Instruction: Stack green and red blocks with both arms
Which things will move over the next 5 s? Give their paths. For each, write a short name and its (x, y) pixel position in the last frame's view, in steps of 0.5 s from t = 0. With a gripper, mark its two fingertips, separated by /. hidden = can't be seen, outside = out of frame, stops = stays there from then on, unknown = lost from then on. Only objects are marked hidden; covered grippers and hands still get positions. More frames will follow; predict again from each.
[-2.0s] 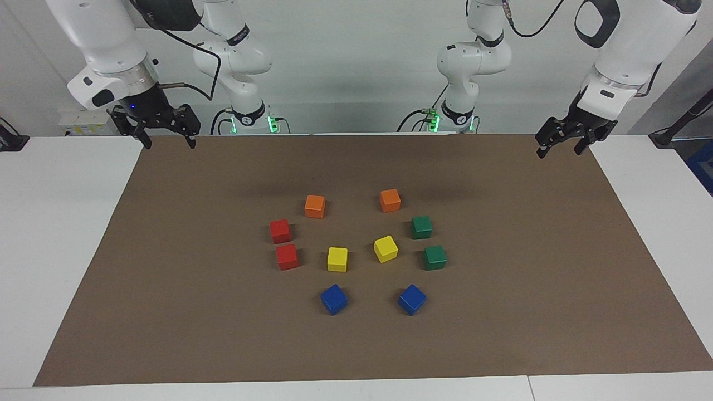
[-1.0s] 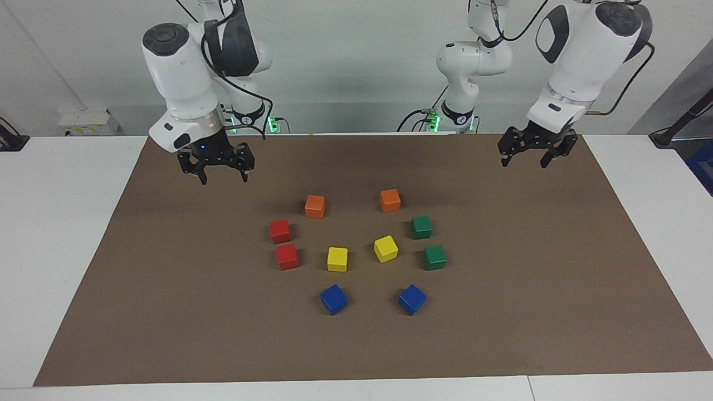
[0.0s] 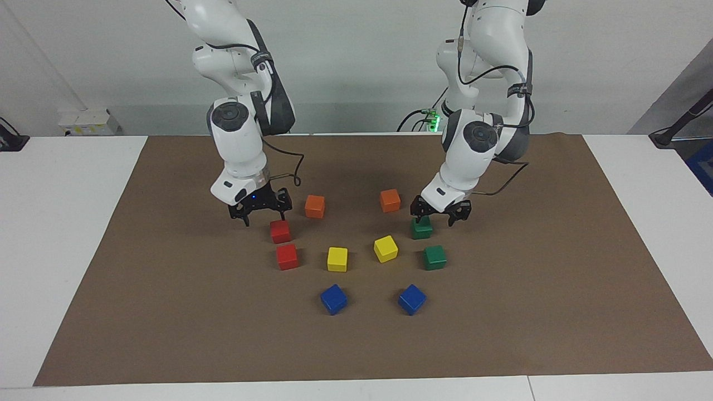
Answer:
red block: (281, 231) (281, 231) (281, 231) (280, 231) (245, 235) (205, 239) (195, 242) (198, 247) stops
green block: (421, 227) (421, 227) (423, 227) (453, 223) (498, 219) (544, 215) (559, 216) stops
robot's left gripper: (419, 222)/(449, 225) (411, 229)/(440, 232) (414, 232)/(432, 233) (438, 229)/(455, 229) (523, 217)/(540, 216) (550, 216)/(566, 216) (551, 220)/(567, 219) (548, 224)/(563, 223) (551, 221)/(575, 220) (555, 214)/(586, 213) (482, 227)/(515, 226)
robot's right gripper: (249, 224)/(281, 219) (255, 228)/(287, 223) (262, 231)/(293, 226) (269, 233)/(290, 230) (228, 232)/(247, 228) (183, 240)/(203, 236) (185, 242)/(205, 240) (190, 247)/(208, 245) (191, 249)/(210, 247) (185, 247)/(213, 245) (176, 239)/(210, 236)

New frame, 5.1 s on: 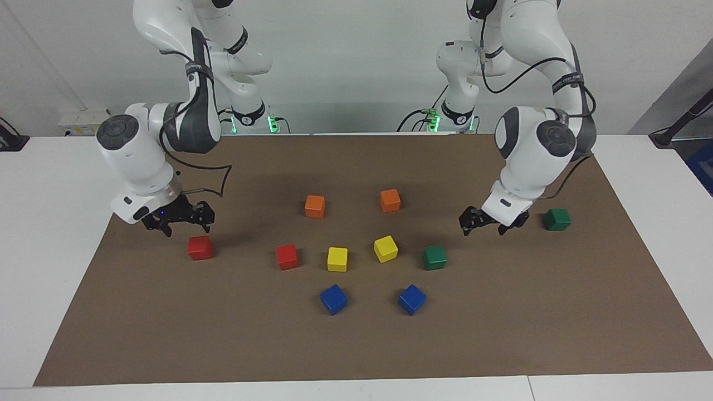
red block: (287, 257) (287, 257) (287, 257) (287, 257) (287, 257) (287, 257) (287, 257) (287, 257) (287, 257) (272, 251) (240, 243)
green block: (435, 257) (435, 257) (435, 257) (434, 257) (442, 255) (491, 241) (535, 226) (579, 211) (576, 211) stops
robot's left gripper: (468, 233)/(500, 232) (440, 260)/(471, 259) (430, 260)/(460, 260) (421, 261)/(452, 261) (424, 263)/(441, 263) (475, 250)/(493, 247) (562, 212)/(580, 214) stops
robot's right gripper: (171, 234)/(207, 230) (246, 222)/(283, 220) (270, 235)/(306, 232) (271, 244)/(305, 239) (262, 254)/(295, 249) (268, 255)/(299, 249) (268, 254)/(300, 249) (268, 255)/(299, 251) (268, 256)/(300, 251) (274, 254)/(293, 251) (230, 238)/(251, 236)

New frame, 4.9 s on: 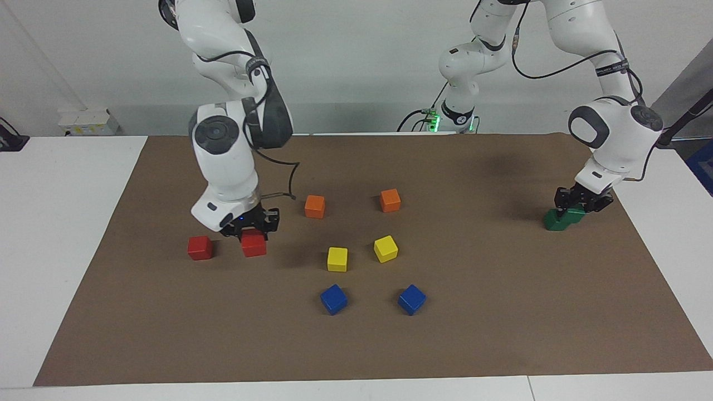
red block: (253, 244) (181, 241) (179, 240) (186, 239) stops
robot's left gripper: (562, 215)/(579, 217) (560, 215)/(578, 217) (554, 216)/(577, 218) (551, 215)/(581, 219) (570, 205)/(603, 209) (579, 178)/(616, 183) (582, 164)/(619, 166) (561, 160)/(597, 159) (549, 162)/(585, 162) (543, 164)/(579, 164) (541, 166)/(577, 166)
robot's right gripper: (246, 241)/(267, 238) (171, 237)/(194, 235) (172, 237)/(192, 235) (183, 235)/(203, 234) stops

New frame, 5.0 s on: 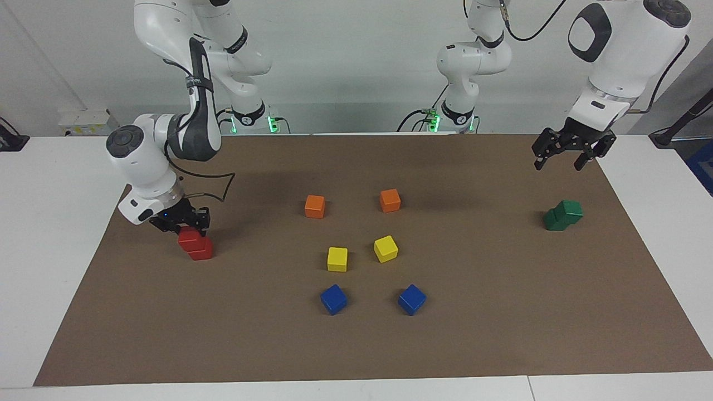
robot's right gripper: (184, 236)/(203, 235) (184, 237)/(203, 235) (185, 237)/(204, 235) (180, 237)/(208, 234) (177, 236)/(210, 233) (163, 219)/(200, 215) (167, 147)/(207, 141) (161, 143)/(203, 138) (160, 144)/(202, 140) (176, 151)/(216, 146) (169, 150)/(210, 146)

